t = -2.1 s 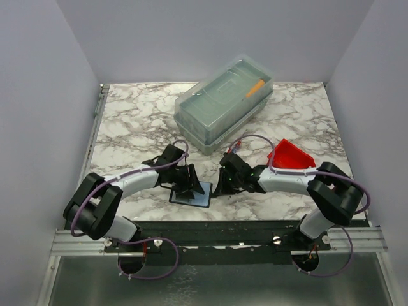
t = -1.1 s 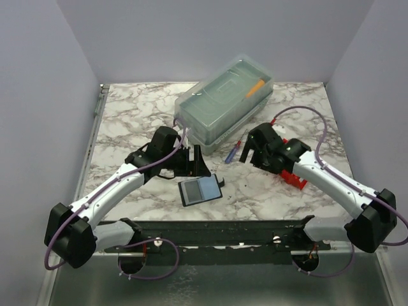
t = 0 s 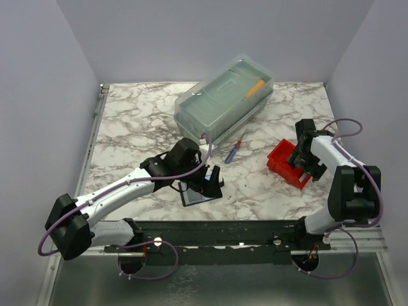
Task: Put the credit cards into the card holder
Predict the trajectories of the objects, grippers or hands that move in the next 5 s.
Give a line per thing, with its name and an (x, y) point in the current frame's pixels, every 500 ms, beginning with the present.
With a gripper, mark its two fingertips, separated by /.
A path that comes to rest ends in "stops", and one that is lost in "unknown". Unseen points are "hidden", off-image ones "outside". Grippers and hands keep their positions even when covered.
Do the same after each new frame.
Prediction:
red plastic bin: (291, 164) (291, 164) (291, 164) (291, 164) (293, 166) (293, 166) (293, 166) (293, 166) (293, 166) (290, 161) (286, 157)
black credit card: (305, 174) (305, 174) (305, 174) (305, 175) (307, 177) (307, 177) (307, 177) (307, 177) (307, 177) (302, 173) (299, 168)
robot's right gripper: (296, 169)/(314, 180) (300, 171)/(314, 181) (302, 173)/(313, 180) (304, 175)/(311, 180) (307, 177)/(310, 179) (307, 175)/(310, 177) (300, 173)/(316, 184) (298, 172)/(315, 185) (299, 167)/(314, 185) (292, 165)/(304, 181) (290, 158)/(302, 173)

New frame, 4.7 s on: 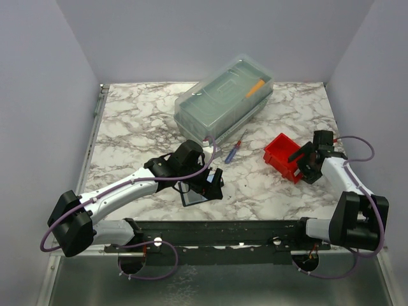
red plastic bin: (288, 158) (286, 156) (285, 155) (288, 157) (289, 158) (290, 159) (294, 162) stops
robot's right gripper: (290, 162)/(302, 177) (295, 156)/(308, 172) (297, 166)/(308, 177) (299, 168)/(308, 175) (301, 168)/(307, 173) (303, 169)/(305, 171) (305, 168)/(305, 168) (307, 165)/(307, 165) (309, 165)/(309, 165) (305, 158)/(305, 158) (303, 162)/(303, 162)

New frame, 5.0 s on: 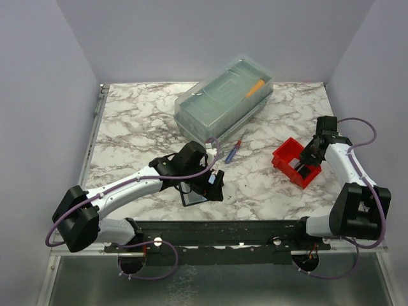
black credit card: (300, 166) (301, 159) (301, 145) (285, 134) (247, 145) (221, 158) (218, 158) (215, 149) (213, 142) (212, 156) (211, 177)
robot's left gripper: (209, 191)/(223, 200) (209, 191)/(223, 200) (217, 186)/(232, 193) (224, 154)/(237, 156) (216, 143)/(226, 139) (210, 163)/(216, 159) (215, 167)/(215, 167) (213, 156)/(213, 156) (213, 153)/(213, 153) (195, 163)/(206, 157) (172, 191)/(188, 181)
robot's right gripper: (303, 162)/(303, 162) (305, 156)/(305, 156) (304, 147)/(304, 147) (288, 134)/(288, 134) (249, 143)/(249, 143) (223, 161)/(223, 161) (222, 163)/(222, 163) (213, 163)/(212, 164) (215, 152)/(215, 153) (215, 157)/(215, 157) (216, 185)/(216, 185)

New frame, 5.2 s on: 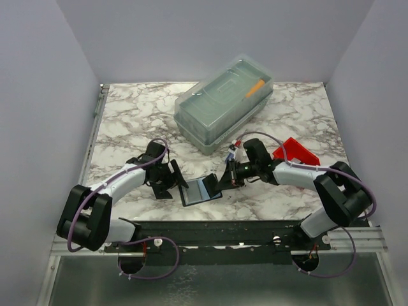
black credit card: (211, 185) (209, 187) (208, 190) (208, 191) (208, 193) (205, 187) (204, 186) (202, 188) (200, 189) (197, 190) (192, 192)
robot's left gripper: (172, 196)/(187, 186) (177, 192)/(187, 186) (178, 191)/(185, 187) (178, 191)/(185, 187) (178, 191)/(185, 187) (179, 191)/(185, 187) (179, 191)/(185, 187) (179, 191)/(185, 187) (176, 191)/(188, 182) (176, 193)/(177, 191) (178, 192)/(179, 191)
robot's right gripper: (216, 189)/(216, 189) (213, 191)/(213, 191) (213, 193)/(213, 193) (212, 194)/(212, 194) (212, 196)/(212, 196) (209, 192)/(209, 192) (207, 191)/(207, 191) (202, 192)/(204, 193) (204, 187)/(208, 187) (196, 191)/(201, 192) (191, 193)/(195, 194)

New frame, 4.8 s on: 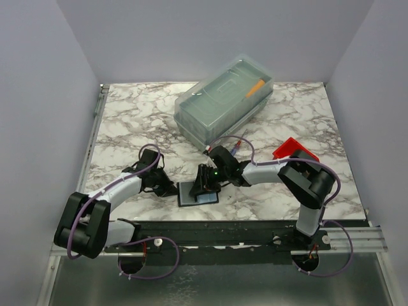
robot's left gripper: (178, 192)/(179, 191) (178, 192)/(179, 191) (176, 194)/(179, 191) (176, 193)/(178, 192) (171, 191)/(181, 183) (183, 171)/(197, 167) (212, 177)/(225, 181) stops
robot's right gripper: (190, 193)/(195, 194) (188, 193)/(193, 195) (191, 190)/(201, 193) (184, 193)/(193, 195) (195, 189)/(207, 191) (266, 156)/(285, 170) (295, 158)/(309, 174) (292, 157)/(302, 171) (290, 152)/(298, 163) (285, 149)/(288, 155) (288, 152)/(288, 152)

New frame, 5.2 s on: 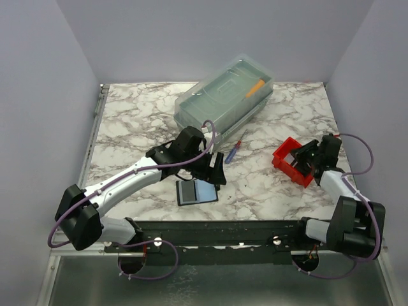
red plastic bin: (296, 162) (291, 168) (288, 170) (289, 170) (289, 170) (287, 169) (286, 167) (284, 163) (282, 159) (283, 161) (284, 163)
grey credit card with dark stripe: (293, 161) (287, 167) (285, 169) (285, 170) (285, 170) (283, 168) (282, 166) hidden hidden hidden hidden
robot's left gripper: (213, 177)/(226, 183) (223, 177)/(237, 180) (249, 168)/(264, 167) (255, 168)/(274, 163) (253, 161)/(272, 157) (261, 159)/(270, 157) (261, 155)/(266, 154) (259, 148)/(264, 148) (262, 142)/(267, 143) (267, 146)/(273, 148) (267, 146)/(272, 147)
robot's right gripper: (291, 151)/(292, 153) (279, 163)/(281, 167) (282, 153)/(292, 168) (284, 164)/(299, 180) (282, 171)/(296, 181) (284, 175)/(292, 181) (291, 175)/(293, 176) (288, 173)/(293, 178) (280, 166)/(286, 180) (281, 156)/(287, 168) (280, 161)/(285, 171)

